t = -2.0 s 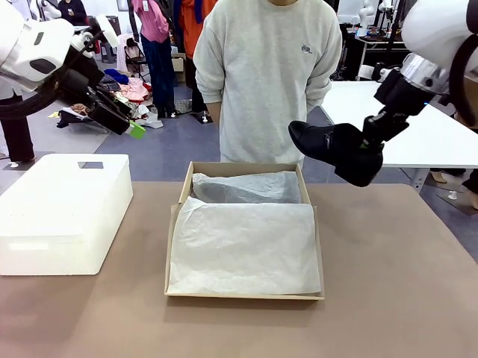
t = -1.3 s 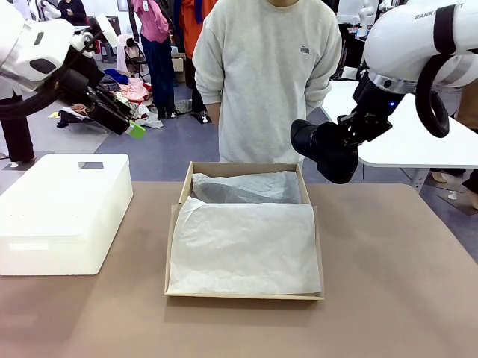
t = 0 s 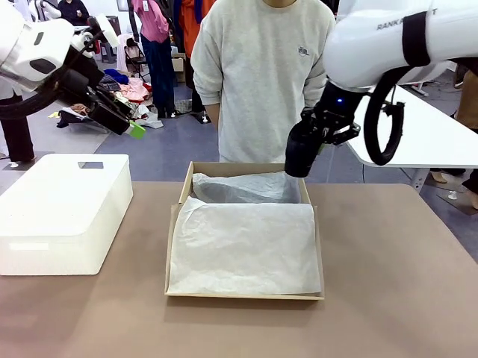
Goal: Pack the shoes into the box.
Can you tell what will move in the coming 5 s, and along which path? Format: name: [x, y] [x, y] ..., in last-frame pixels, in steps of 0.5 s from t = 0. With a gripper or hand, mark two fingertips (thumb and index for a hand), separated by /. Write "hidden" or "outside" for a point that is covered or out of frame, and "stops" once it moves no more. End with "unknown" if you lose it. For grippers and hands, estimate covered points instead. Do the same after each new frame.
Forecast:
black leather shoe: [303, 148] [289, 147] [274, 147] [268, 152] [262, 158] [245, 163] [245, 171] [246, 180] [246, 186] [245, 191] [246, 195]
robot's right gripper: [316, 153]/[315, 152] [283, 152]/[282, 151] [276, 153]/[274, 152] [276, 154]/[275, 153] [254, 163]/[253, 162] [230, 166]/[230, 165] [228, 173]/[228, 172] [228, 182]/[228, 181] [227, 189]/[227, 188] [224, 197]/[224, 196] [223, 202]/[223, 200]

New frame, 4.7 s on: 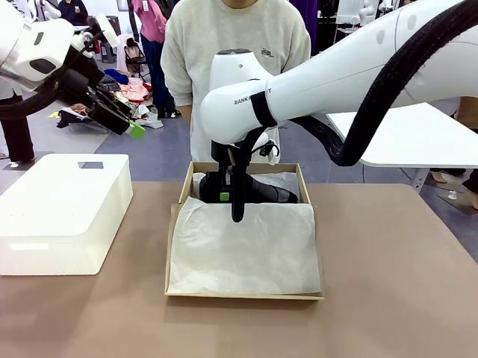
black leather shoe: [245, 192] [246, 197] [246, 203] stops
hand on the left: outside outside outside outside outside [193, 170]/[188, 177] [203, 161]/[195, 168] [208, 157]/[202, 164] [208, 143]/[207, 153] [197, 201]/[185, 214] [191, 232]/[171, 246]
hand on the right: outside outside outside outside outside [281, 169]/[285, 177] [247, 171]/[251, 181] [214, 198]/[218, 207] [211, 201]/[219, 210] [245, 200]/[254, 208] [272, 208]/[285, 216]
robot's right gripper: [224, 200]/[224, 199] [223, 202]/[223, 198] [228, 181]/[228, 166] [230, 175]/[230, 155] [230, 178]/[229, 158] [267, 161]/[255, 142] [331, 151]/[297, 140] [359, 153]/[322, 146] [355, 152]/[317, 147] [357, 151]/[319, 147] [377, 144]/[347, 153]

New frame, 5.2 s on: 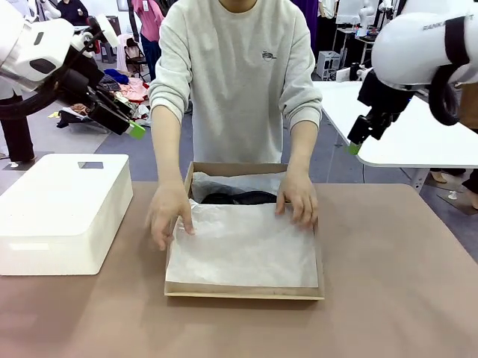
white tissue paper: [243, 242] [244, 242] [240, 183] [241, 179] [243, 186] [243, 194] stops
hand on the left: [190, 233]/[169, 245] [187, 227]/[174, 244] [187, 145]/[202, 148] [203, 162]/[202, 175] [226, 156]/[217, 171] [231, 167]/[217, 182] [211, 117]/[211, 130] [207, 160]/[202, 167] outside outside outside
hand on the right: [279, 213]/[294, 222] [288, 236]/[304, 252] [233, 177]/[229, 186] [250, 153]/[247, 163] [245, 148]/[243, 171] [243, 149]/[261, 177] [271, 119]/[282, 131] [302, 174]/[305, 181] outside outside outside
robot's right gripper: [373, 140]/[351, 152] [358, 150]/[354, 158] [365, 166]/[365, 168] [364, 168]/[364, 168] [364, 168]/[364, 168] [356, 175]/[356, 175] [350, 184]/[350, 185] [350, 187]/[350, 187] [345, 189]/[345, 189] [332, 200]/[332, 201] [328, 213]/[328, 213]

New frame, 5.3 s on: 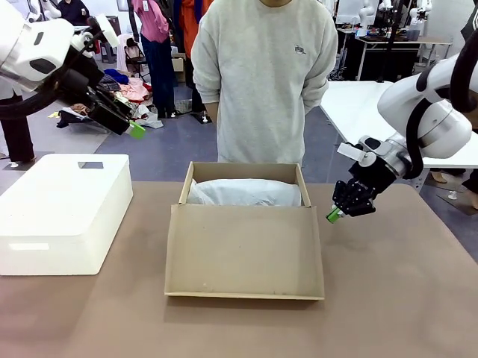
cardboard shoebox lid: [244, 251] [244, 251] [244, 251] [244, 251] [244, 251] [244, 250] [245, 245] [245, 236] [246, 212] [246, 182] [246, 162]
robot's right gripper: [328, 220]/[328, 220] [321, 228]/[321, 229] [318, 236]/[318, 236] [315, 243]/[315, 243] [311, 247]/[311, 247] [312, 249]/[312, 249] [313, 244]/[313, 244] [313, 234]/[314, 234] [313, 220]/[313, 220] [312, 207]/[312, 207] [311, 184]/[311, 184]

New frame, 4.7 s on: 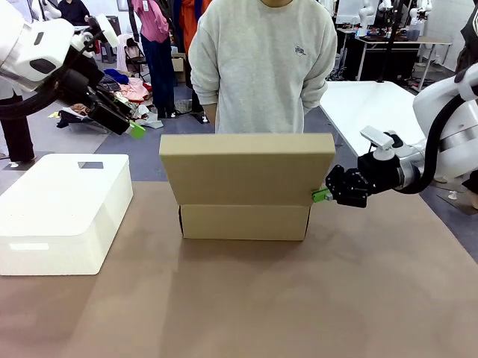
cardboard shoebox lid: [246, 170] [246, 164] [245, 183] stops
robot's left gripper: [142, 134]/[130, 112] [142, 134]/[130, 112] [142, 134]/[130, 112] [142, 134]/[130, 112] [142, 134]/[130, 112] [157, 133]/[146, 124] [163, 124]/[160, 122] [174, 132]/[174, 132] [181, 137]/[181, 137] [181, 136]/[181, 136] [189, 141]/[189, 141]
robot's right gripper: [312, 199]/[312, 199] [310, 176]/[310, 176] [308, 167]/[309, 167] [308, 168]/[309, 168] [308, 168]/[309, 168] [317, 162]/[318, 164] [325, 155]/[327, 164] [340, 149]/[340, 166] [346, 154]/[342, 174] [346, 154]/[343, 173] [355, 138]/[344, 157]

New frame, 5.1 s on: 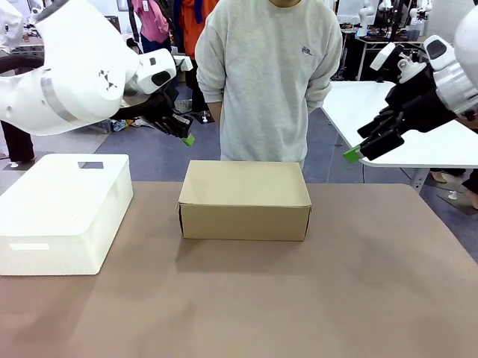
robot's left gripper: [191, 142]/[191, 142] [204, 145]/[204, 145] [217, 140]/[217, 140] [229, 140]/[229, 140] [237, 151]/[237, 151] [241, 163]/[240, 163] [240, 153]/[240, 153] [237, 135]/[237, 135] [237, 138]/[237, 138] [238, 138]/[237, 138] [226, 142]/[217, 139]
robot's right gripper: [359, 137]/[345, 157] [367, 127]/[349, 150] stops

